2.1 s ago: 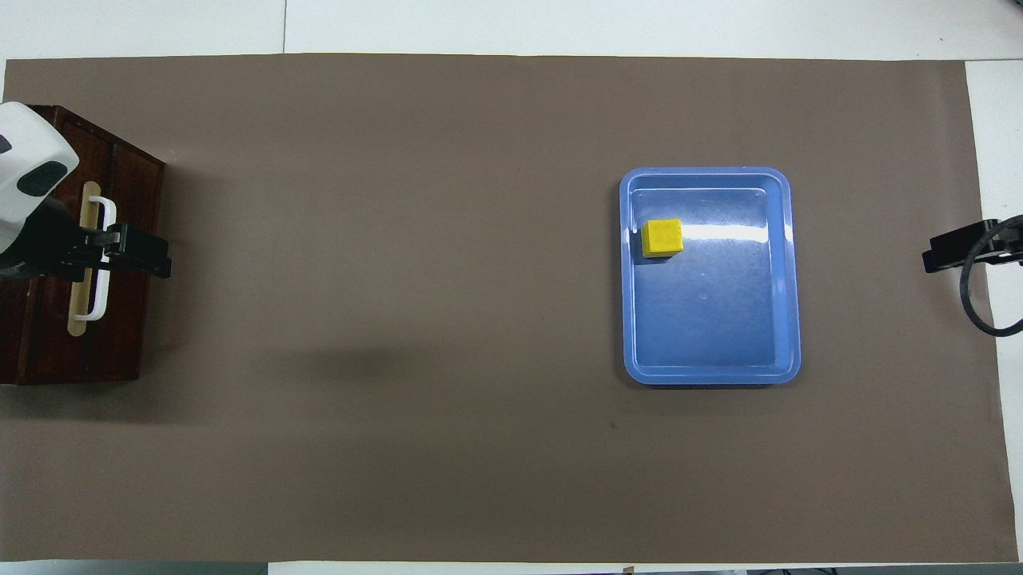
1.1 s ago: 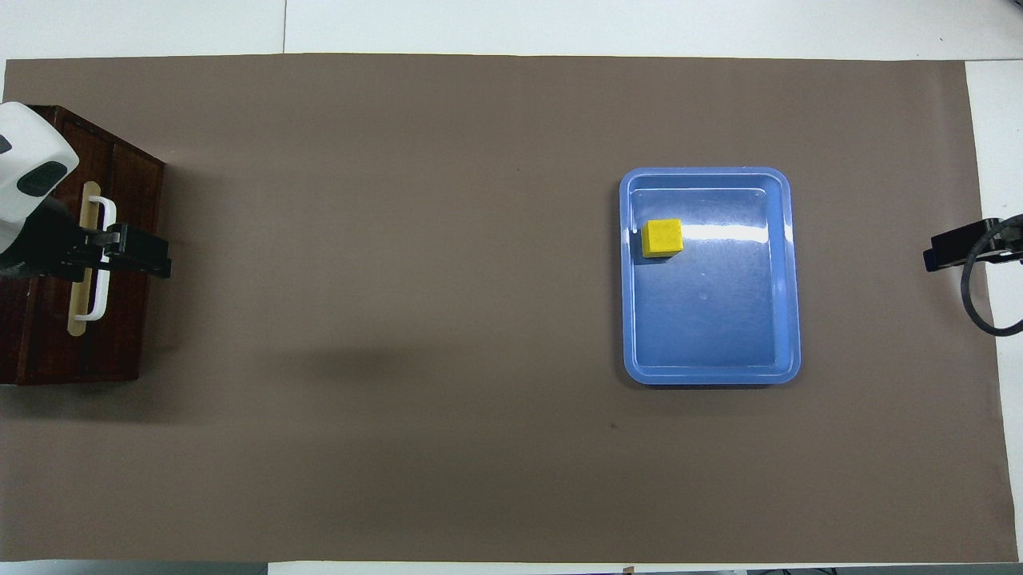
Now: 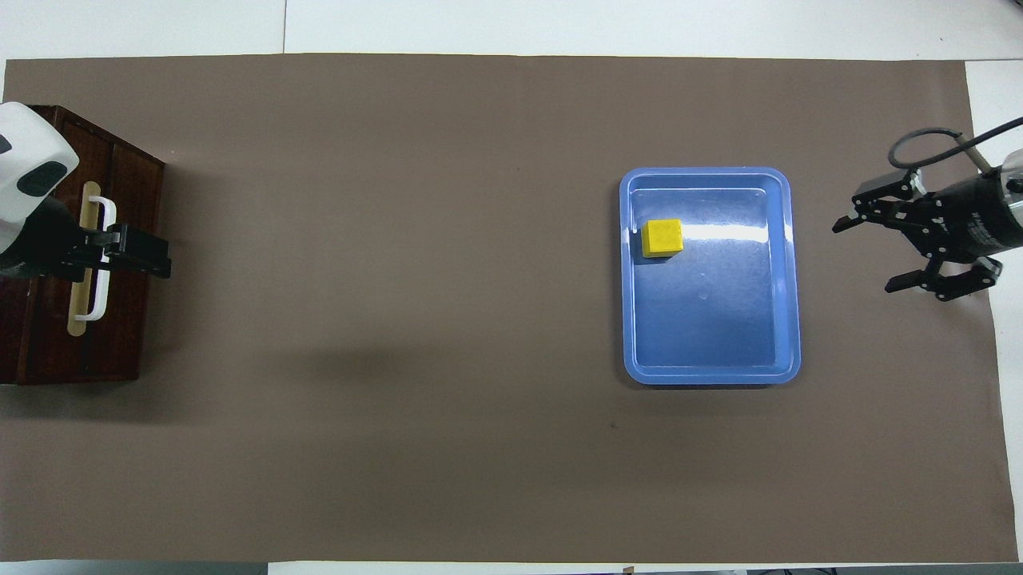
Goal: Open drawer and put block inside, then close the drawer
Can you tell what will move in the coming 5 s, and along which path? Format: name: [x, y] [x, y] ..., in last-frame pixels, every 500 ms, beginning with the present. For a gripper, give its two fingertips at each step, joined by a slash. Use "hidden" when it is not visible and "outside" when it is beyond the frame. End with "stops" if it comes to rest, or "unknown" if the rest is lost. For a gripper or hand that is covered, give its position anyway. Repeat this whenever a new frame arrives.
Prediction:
yellow block: [662, 238] [662, 238] [662, 238] [662, 238] [662, 238] [662, 238] [662, 238] [662, 238] [662, 238] [659, 231] [641, 227]
robot's left gripper: [162, 268]/[81, 273] [162, 268]/[81, 273] [162, 268]/[81, 273] [180, 243]/[98, 244] [225, 243]/[142, 226] [213, 244]/[130, 211] [190, 251]/[123, 201] [188, 272]/[118, 240] [201, 275]/[124, 269] [195, 260]/[117, 258] [190, 244]/[113, 237]
robot's right gripper: [886, 282]/[836, 227] [772, 283]/[756, 219] [727, 286]/[717, 227] [702, 271]/[695, 214] [689, 257]/[682, 201] [682, 250]/[675, 195] [680, 250]/[672, 195] [672, 250]/[664, 195] [672, 252]/[665, 197] [665, 244]/[660, 208] [646, 244]/[641, 213]

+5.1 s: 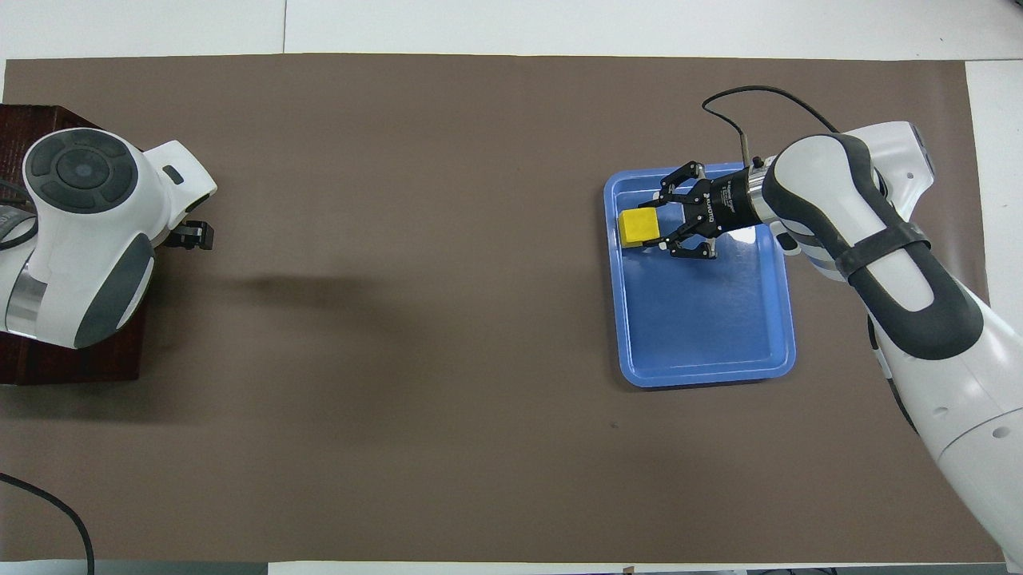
yellow block: [638, 227] [643, 216] [652, 212] [657, 211] [650, 205] [644, 201] [646, 212] stops
wooden drawer with white handle: [54, 254] [54, 254] [54, 254] [54, 254] [54, 254] [56, 254] [61, 254] [66, 254] [71, 254] [81, 254] [87, 254]
robot's left gripper: [187, 242]/[110, 234] [177, 235]/[102, 222] [166, 236]/[91, 222] [165, 240]/[91, 225] [174, 250]/[102, 235] [182, 249]/[111, 235] [198, 248]/[128, 236] [205, 248]/[135, 237] [213, 250]/[143, 241] [224, 255]/[155, 247] [233, 257]/[164, 250]
robot's right gripper: [644, 242]/[640, 210] [649, 231]/[645, 197] [664, 230]/[658, 191] [665, 228]/[659, 184] [653, 225]/[646, 179] [653, 222]/[645, 174] [656, 234]/[649, 189] stops

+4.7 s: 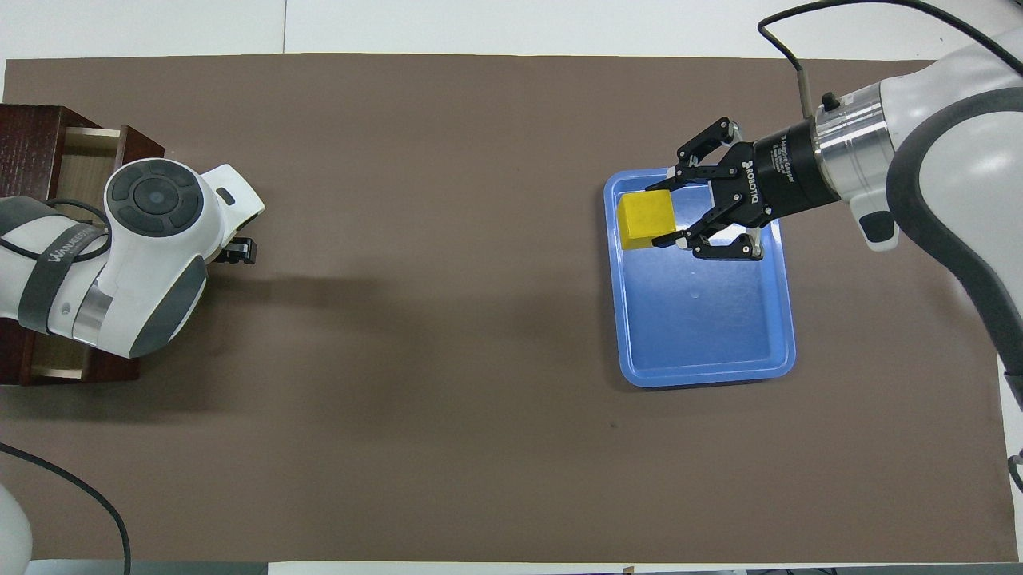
yellow block: [646, 219] [649, 217] [651, 217] [651, 217] [651, 217] [651, 217] [651, 217] [650, 217] [648, 217] [646, 212] [597, 214]
wooden drawer with white handle: [85, 254] [89, 254] [98, 254] [103, 254] [109, 254] stops
robot's left gripper: [231, 256]/[161, 249] [238, 259]/[169, 252] [246, 260]/[176, 255] [251, 261]/[182, 255] [258, 259]/[189, 255] [253, 238]/[180, 237] [253, 213]/[178, 215] [262, 185]/[189, 198] [245, 190]/[174, 213] [228, 176]/[168, 221] [225, 172]/[189, 239]
robot's right gripper: [655, 240]/[649, 196] [659, 238]/[653, 194] [660, 238]/[653, 194] [660, 238]/[653, 193] [660, 238]/[653, 193] [660, 238]/[653, 193] [660, 238]/[653, 193] [660, 238]/[653, 193] [656, 239]/[649, 195] [656, 233]/[650, 188] [607, 234]/[602, 190]

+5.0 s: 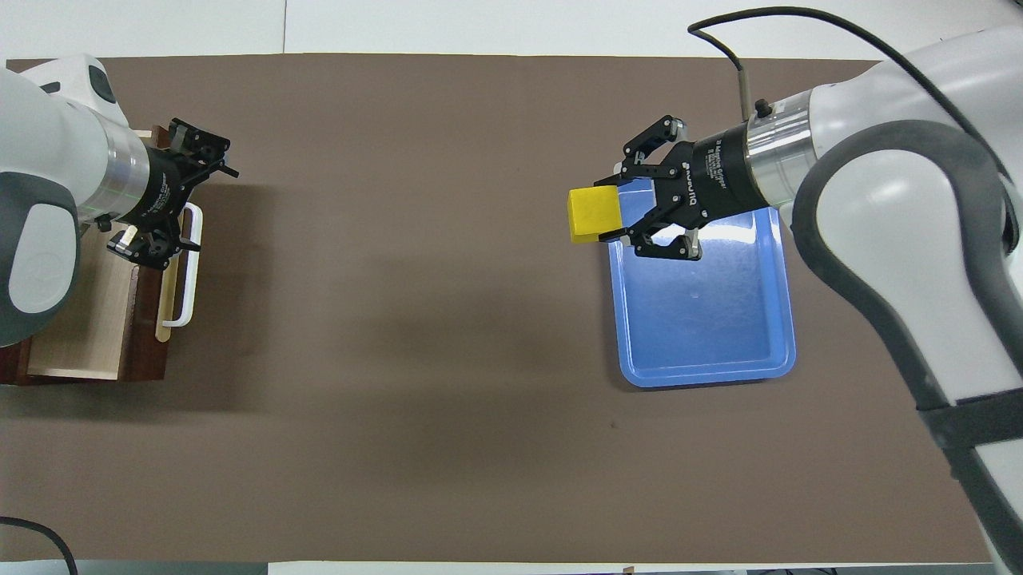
yellow block: [595, 214] [522, 219] [485, 224] [445, 236] [440, 235] [444, 233] [444, 234] [443, 236] [442, 236] [428, 233] [287, 196]
robot's left gripper: [226, 174]/[192, 241] [212, 170]/[213, 248] [288, 192]/[292, 271] [395, 194]/[401, 270] [408, 194]/[414, 270] [424, 201]/[428, 276] [427, 209]/[431, 267] [425, 213]/[427, 258] [427, 214]/[429, 259] [413, 208]/[416, 253] [280, 161]/[279, 209]
robot's right gripper: [603, 235]/[598, 190] [522, 240]/[521, 196] [478, 253]/[479, 209] [447, 261]/[449, 218] [448, 256]/[451, 212] [449, 256]/[452, 212] [448, 258]/[451, 214] [448, 260]/[450, 216] [449, 268]/[454, 204] [469, 258]/[477, 183] [543, 235]/[546, 161]

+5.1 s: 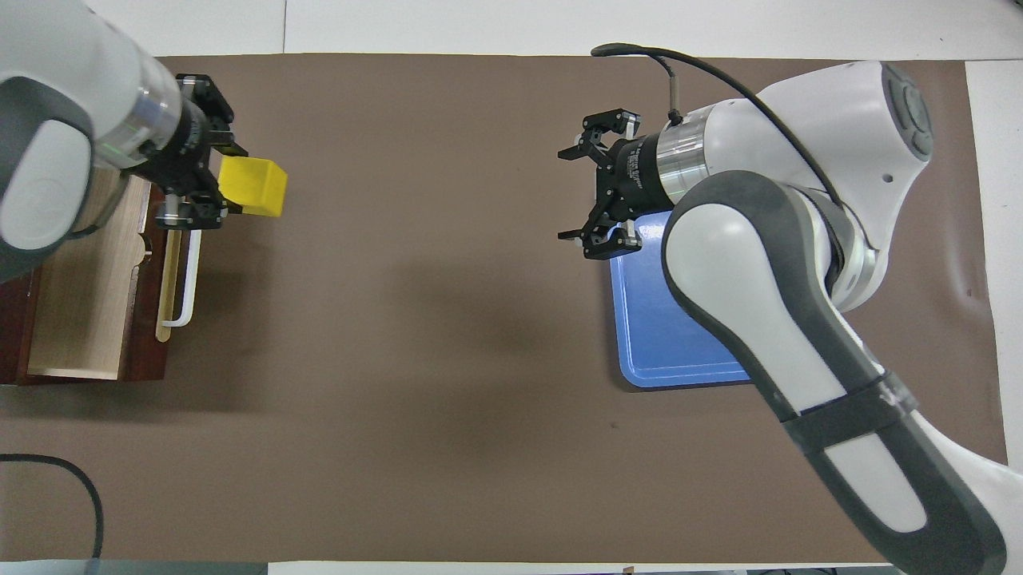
yellow block: [253, 187] [76, 205] [71, 227] [90, 243] [108, 255] [115, 261] stops
robot's left gripper: [239, 159]/[235, 206] [59, 178]/[47, 225] [57, 211]/[48, 255] [77, 222]/[72, 263] [94, 233]/[90, 273] [111, 242]/[107, 281] [111, 244]/[107, 283] [107, 238]/[103, 284] [64, 212]/[58, 285] [176, 211]/[168, 285] [196, 231]/[187, 298]
robot's right gripper: [563, 232]/[563, 159] [723, 222]/[693, 153] [882, 227]/[812, 190] [1007, 234]/[914, 228] outside/[963, 282] outside/[931, 269] [1015, 253]/[923, 258] stops

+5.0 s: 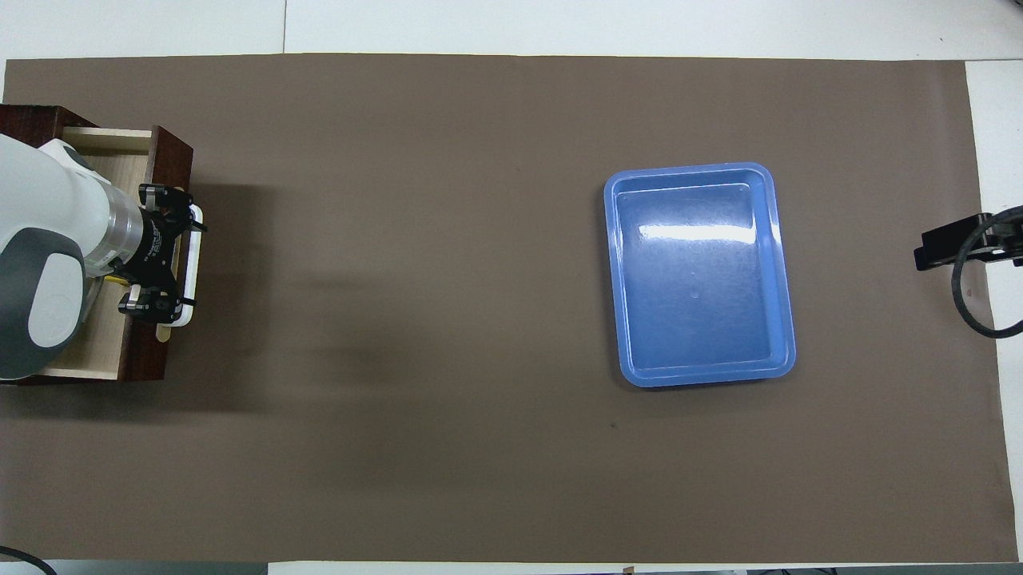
yellow block: [117, 262] [117, 262] [106, 259] [45, 256] hidden hidden hidden hidden hidden hidden hidden
wooden drawer with white handle: [112, 254] [110, 254] [99, 254] [61, 254] stops
robot's left gripper: [197, 231]/[188, 299] [159, 227]/[147, 294] [136, 227]/[121, 294] [80, 228]/[64, 295] [67, 231]/[50, 298] [63, 209]/[38, 278] [53, 195]/[3, 258] [78, 229]/[3, 264] [119, 235]/[39, 257] [144, 251]/[65, 259] [147, 264]/[69, 271]

